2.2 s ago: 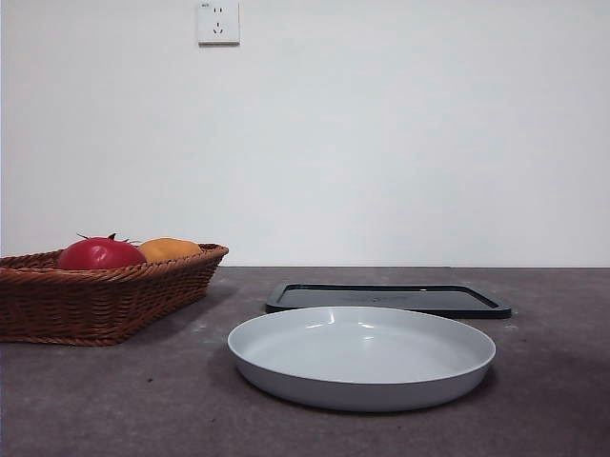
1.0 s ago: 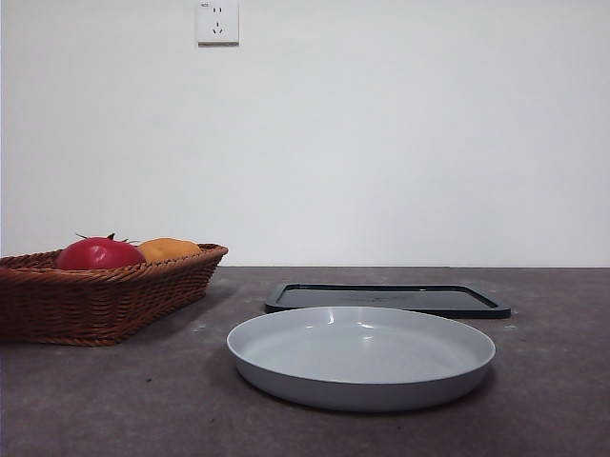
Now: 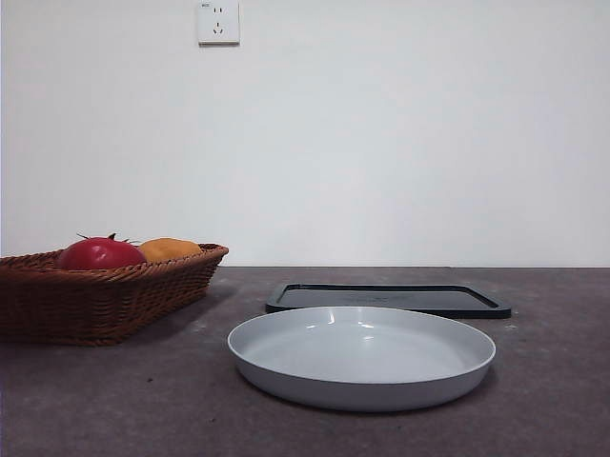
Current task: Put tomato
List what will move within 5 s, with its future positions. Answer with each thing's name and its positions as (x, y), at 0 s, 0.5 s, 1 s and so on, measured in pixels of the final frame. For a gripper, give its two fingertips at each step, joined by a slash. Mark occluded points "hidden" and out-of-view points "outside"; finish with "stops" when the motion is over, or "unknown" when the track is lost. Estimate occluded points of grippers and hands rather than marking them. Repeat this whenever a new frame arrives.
red tomato: (101, 274) (101, 274) (101, 274) (101, 274) (101, 274) (101, 274) (100, 274) (100, 274) (99, 266) (129, 190) (224, 207)
left gripper: outside outside outside outside (41, 167)/(121, 139) (68, 228)/(142, 210) (68, 257)/(144, 247) (67, 269)/(142, 265) (66, 259)/(140, 256) (90, 189)/(167, 175) (184, 204)/(264, 193)

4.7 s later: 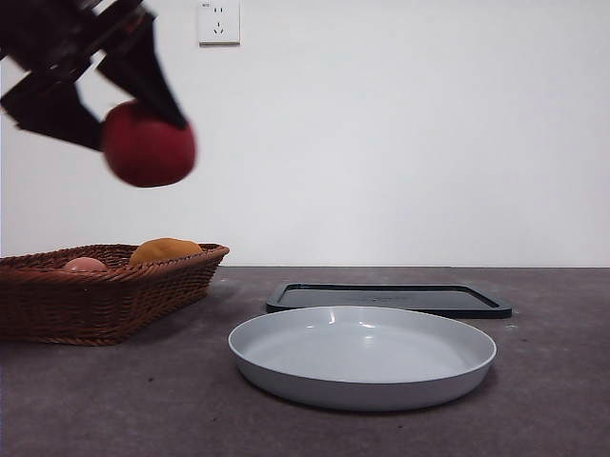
red tomato: (149, 144) (272, 247) (354, 314) (363, 315) (368, 312) (363, 315) (348, 317) (351, 317) (363, 315) (364, 317) (354, 318)
left gripper: (107, 149)/(185, 127) (233, 240)/(314, 236) (316, 299)/(399, 308) (319, 272)/(398, 273) (284, 198)/(359, 184) (176, 86)/(245, 59) (46, 19)/(107, 0) (9, 25)/(70, 0) (15, 21)/(75, 0) stops
right gripper: outside outside outside outside outside outside outside outside (416, 30)/(474, 107) (327, 198)/(401, 228) (304, 284)/(386, 290)

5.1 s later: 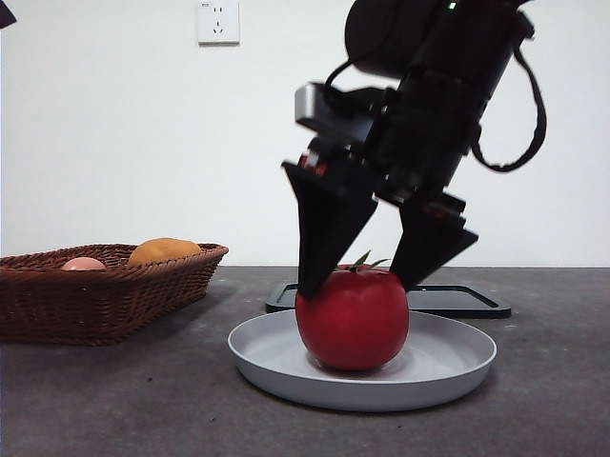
red tomato: (352, 318) (351, 315) (361, 212) (367, 244) (374, 273) stops
left gripper: (15, 21)/(75, 0) (15, 21)/(75, 0) (15, 21)/(75, 0) (13, 22)/(73, 0) (11, 23)/(72, 0) (11, 23)/(72, 0) (20, 18)/(80, 0) (24, 16)/(84, 0) (24, 14)/(84, 0) (25, 9)/(85, 0) outside
right gripper: (303, 297)/(386, 299) (315, 330)/(389, 317) (329, 221)/(395, 218) (339, 255)/(396, 249) (338, 258)/(396, 258) (360, 126)/(426, 140) (455, 5)/(514, 16) (542, 0)/(594, 32) (542, 0)/(592, 44) (536, 0)/(588, 30) (527, 0)/(579, 1)

